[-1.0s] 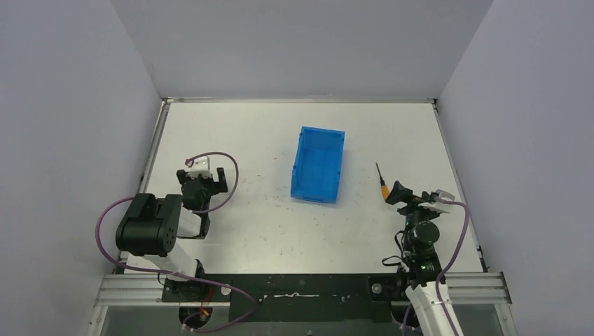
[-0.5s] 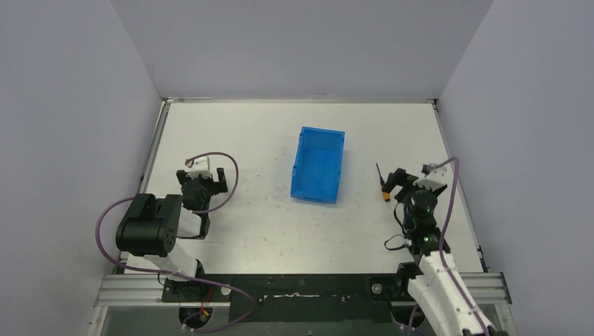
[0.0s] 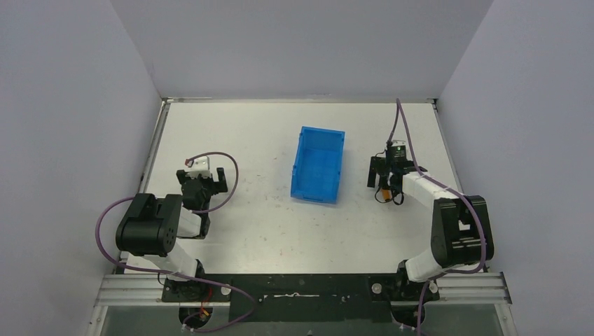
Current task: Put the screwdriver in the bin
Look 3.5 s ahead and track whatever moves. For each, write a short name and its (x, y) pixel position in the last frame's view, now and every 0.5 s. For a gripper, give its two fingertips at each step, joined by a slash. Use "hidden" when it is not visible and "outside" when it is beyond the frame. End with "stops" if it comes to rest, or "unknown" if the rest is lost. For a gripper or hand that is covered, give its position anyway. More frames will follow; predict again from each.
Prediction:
orange-handled screwdriver: (382, 184) (383, 182) (386, 150) (326, 141) (319, 166) (312, 165) (309, 169) (309, 170)
right gripper: (370, 186)/(396, 187) (380, 187)/(387, 187) (382, 160)/(388, 161) (324, 155)/(331, 155) (315, 173)/(322, 173) (309, 171)/(320, 172) (310, 165)/(327, 167) (321, 148)/(341, 152)

